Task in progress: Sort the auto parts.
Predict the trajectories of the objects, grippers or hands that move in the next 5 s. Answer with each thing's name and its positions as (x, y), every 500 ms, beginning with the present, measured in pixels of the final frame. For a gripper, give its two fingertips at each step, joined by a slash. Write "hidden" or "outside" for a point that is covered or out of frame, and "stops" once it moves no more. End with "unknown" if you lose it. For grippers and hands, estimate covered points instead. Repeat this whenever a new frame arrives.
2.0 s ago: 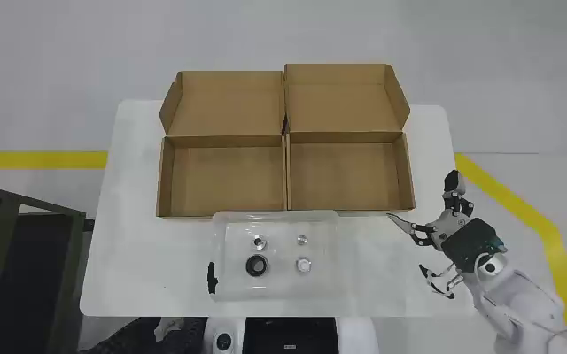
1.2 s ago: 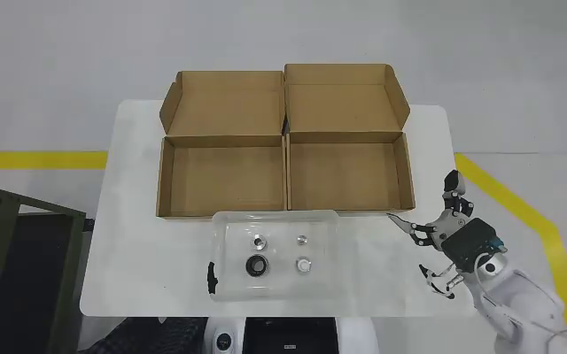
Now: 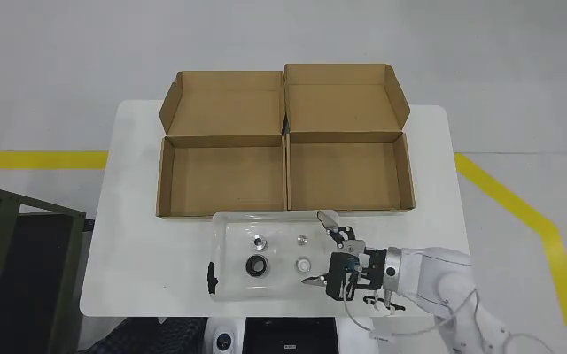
white spray bottle: (303, 265) (303, 265) (303, 265) (303, 265) (303, 251) (307, 226) (315, 199) (327, 179) (322, 170) (312, 162) (310, 162)
robot's right gripper: (303, 284)/(315, 215) (298, 292)/(302, 226) (299, 294)/(301, 232) (295, 282)/(295, 246) (291, 266)/(292, 249) (297, 234)/(303, 215) (305, 203)/(312, 185) (322, 183)/(330, 165) (311, 170)/(321, 154) (301, 163)/(311, 150) (299, 160)/(308, 148)

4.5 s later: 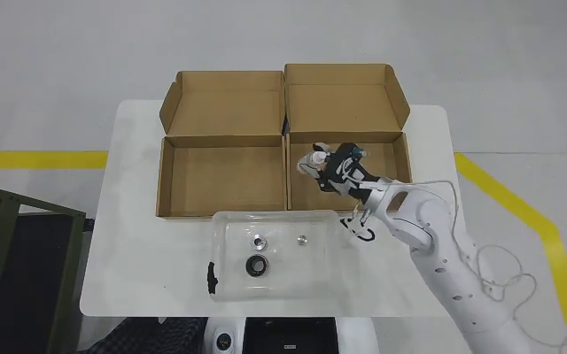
robot's right gripper: (301, 163)/(311, 150) (299, 160)/(308, 148) (300, 158)/(309, 147) (292, 171)/(321, 134) (293, 188)/(323, 132) (293, 251)/(308, 184) (298, 284)/(303, 219) (299, 281)/(303, 220) (299, 273)/(302, 225) (299, 257)/(301, 228) (294, 245)/(294, 238)

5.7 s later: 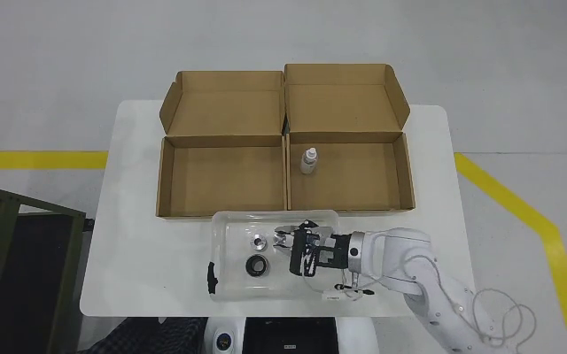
small metal fitting: (280, 238) (278, 226) (295, 203) (313, 187) (317, 181) (320, 174) (329, 160) (331, 157) (329, 164) (325, 181) (323, 197)
robot's right gripper: (275, 242)/(276, 234) (273, 229)/(275, 220) (287, 205)/(290, 195) (305, 190)/(309, 180) (315, 182)/(319, 172) (312, 177)/(316, 168) (323, 161)/(327, 154) (326, 159)/(330, 153) (325, 167)/(328, 162) (315, 180)/(337, 151) (317, 186)/(344, 141)

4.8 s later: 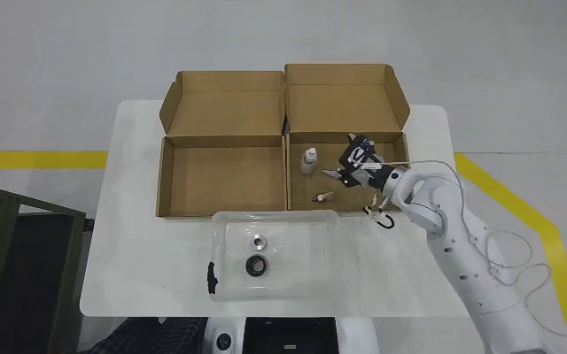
silver metal bushing: (259, 242) (259, 242) (259, 242) (259, 242) (259, 242) hidden hidden hidden hidden (258, 230) (279, 216)
robot's right gripper: (322, 174)/(348, 138) (296, 213)/(317, 157) (269, 257)/(279, 195) (261, 262)/(263, 221) (267, 253)/(269, 223) (264, 254)/(266, 225) (256, 256)/(257, 227) (253, 251)/(253, 235) (248, 249)/(249, 232) (250, 241)/(252, 221) (273, 222)/(277, 202)

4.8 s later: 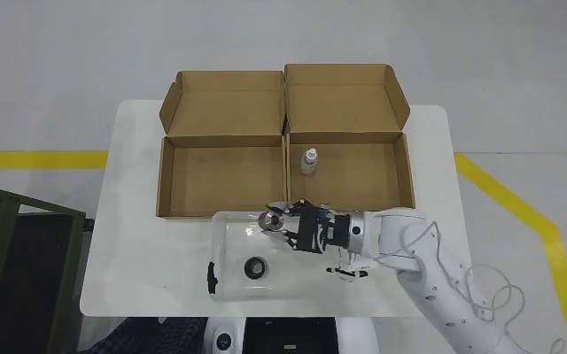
silver metal bushing: (270, 221) (292, 209) (304, 201) (297, 196) hidden hidden hidden hidden hidden hidden hidden
robot's right gripper: (262, 230)/(266, 210) (286, 216)/(291, 195) (296, 209)/(302, 188) (290, 204)/(296, 184) (269, 193)/(275, 175) (256, 182)/(261, 165) (249, 168)/(254, 152) (246, 165)/(251, 151) (248, 166)/(252, 152) (247, 172)/(254, 150) (237, 173)/(243, 146)

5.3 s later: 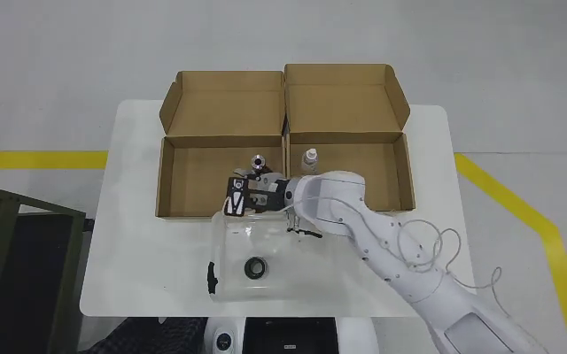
black cylindrical bearing: (255, 267) (255, 267) (255, 267) (255, 267) (254, 267) (252, 267) (256, 257) (262, 244) (268, 231) (288, 220) (303, 211)
robot's right gripper: (236, 201)/(240, 170) (243, 252)/(247, 217) (253, 284)/(254, 240) (261, 286)/(261, 243) (255, 289)/(254, 243) (251, 285)/(250, 249) (243, 278)/(243, 253) (243, 267)/(245, 239) (261, 246)/(267, 216) (284, 228)/(293, 199) (294, 223)/(303, 194)

